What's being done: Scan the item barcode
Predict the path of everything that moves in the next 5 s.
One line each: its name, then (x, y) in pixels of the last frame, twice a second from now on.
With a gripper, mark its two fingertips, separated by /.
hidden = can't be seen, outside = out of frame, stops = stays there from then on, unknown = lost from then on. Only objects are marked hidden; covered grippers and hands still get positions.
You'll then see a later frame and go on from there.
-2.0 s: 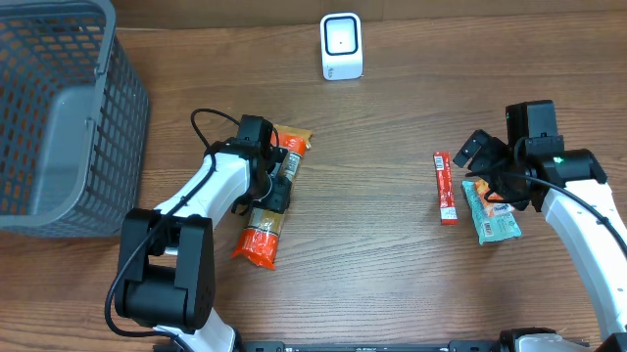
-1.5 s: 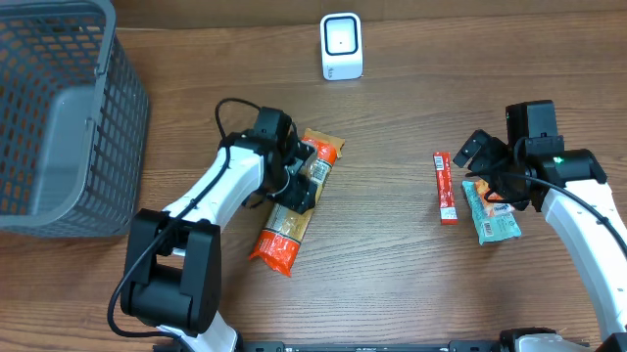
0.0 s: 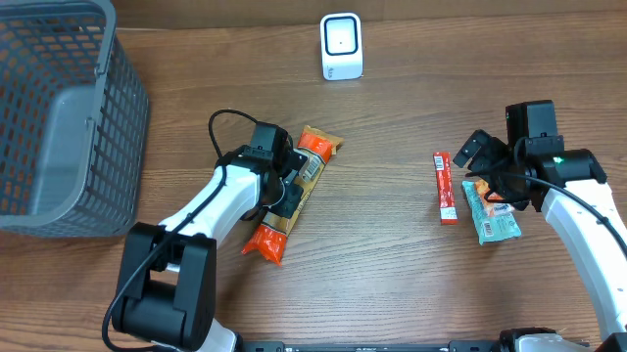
orange spaghetti packet: (292, 195) (284, 183) (276, 137) (279, 70) (276, 10) (292, 12) (299, 6) (304, 16) (310, 26) (310, 29) (303, 6)
robot's left gripper: (287, 204)/(290, 205) (283, 204)/(285, 205) (267, 138)/(270, 139) (261, 55)/(264, 58) (265, 12)/(267, 15) (272, 10)/(273, 12) (283, 7)/(284, 10) (301, 13)/(302, 15) (301, 21)/(301, 23) (299, 23)/(300, 25) (292, 1)/(293, 3)

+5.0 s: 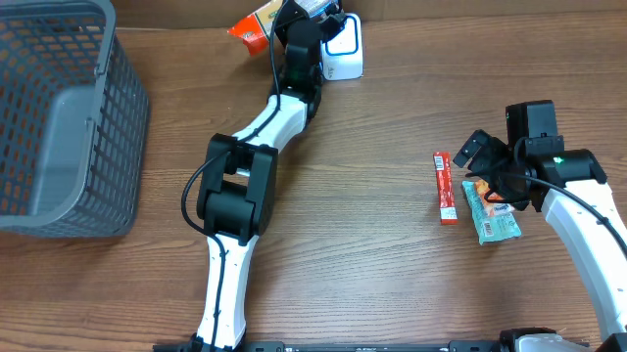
orange spaghetti packet: (303, 6) (326, 33) (371, 142) (382, 175) (391, 196) stops
robot's left gripper: (292, 1)/(293, 3) (321, 31)/(322, 33) (360, 153)/(363, 154) (379, 189)/(383, 189) (380, 200)/(409, 199) (360, 174)/(409, 179) (279, 165)/(329, 165) (234, 165)/(283, 155) (236, 174)/(283, 164) stops
robot's right gripper: (461, 155)/(502, 184) (461, 155)/(502, 184) (461, 155)/(502, 184) (461, 155)/(502, 184) (461, 155)/(502, 184) (461, 155)/(502, 184) (461, 155)/(502, 184) (461, 155)/(502, 184) (461, 155)/(502, 184) (461, 155)/(501, 184) (470, 145)/(511, 175)

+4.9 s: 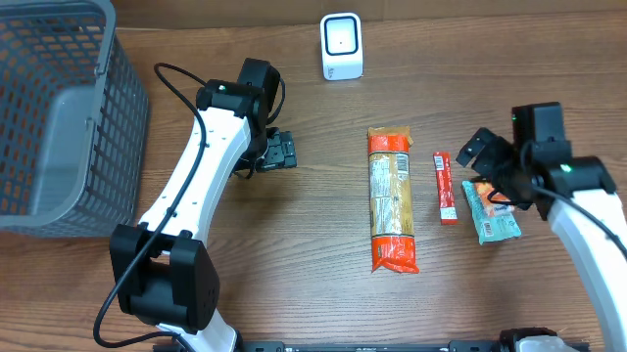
robot's right gripper: (464, 151)/(505, 180) (500, 141)/(541, 170) (527, 201)/(568, 228) (527, 216)/(563, 231) (546, 192)/(592, 183) (515, 189)/(562, 183) (475, 199)/(527, 195) stops

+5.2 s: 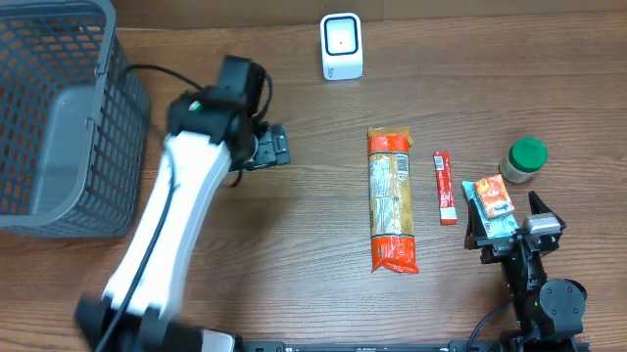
robot's left gripper: (227, 165)/(278, 153) (164, 193)/(226, 177) (130, 274)/(193, 262) (113, 348)/(173, 329) (99, 293)/(161, 281) (113, 217)/(198, 224) (152, 194)/(214, 192) (170, 202)/(222, 194) (180, 212)/(229, 203) (188, 210)/(237, 204) (190, 210)/(239, 205)

